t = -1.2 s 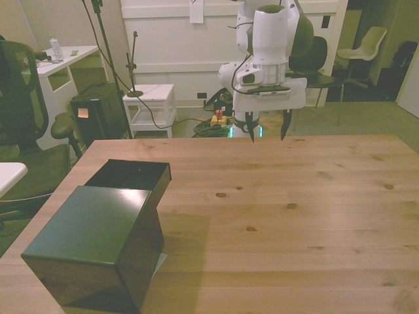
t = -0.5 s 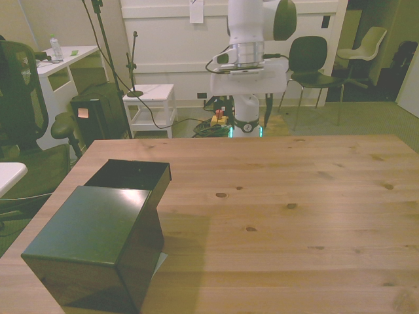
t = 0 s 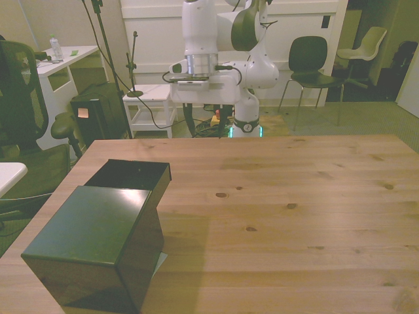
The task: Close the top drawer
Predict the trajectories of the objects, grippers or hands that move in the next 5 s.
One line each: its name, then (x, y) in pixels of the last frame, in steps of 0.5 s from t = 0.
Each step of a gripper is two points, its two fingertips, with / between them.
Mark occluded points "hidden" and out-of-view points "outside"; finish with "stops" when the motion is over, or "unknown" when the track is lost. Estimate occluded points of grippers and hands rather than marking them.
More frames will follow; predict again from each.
black top drawer: (127, 184) (127, 184) (127, 184) (127, 184) (127, 184) (127, 184) (127, 185) (127, 185) (121, 190) (112, 199) (104, 210)
gripper: (196, 134)/(220, 136) (161, 144)/(184, 148) (146, 150)/(171, 156) (146, 159)/(171, 165) (146, 159)/(172, 166) (150, 163)/(167, 167) (157, 168)/(164, 169) (157, 170)/(157, 170) (151, 172)/(151, 172) (140, 178)/(140, 178) (130, 186)/(130, 186)

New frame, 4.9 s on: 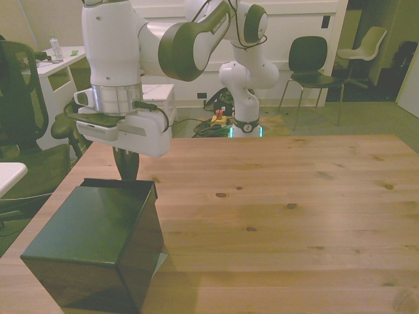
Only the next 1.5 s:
black top drawer: (104, 209) (101, 214) (98, 218) (96, 223)
gripper: (131, 184)/(131, 184) (126, 189)/(126, 189) (124, 194)/(124, 194) (132, 196)/(132, 196)

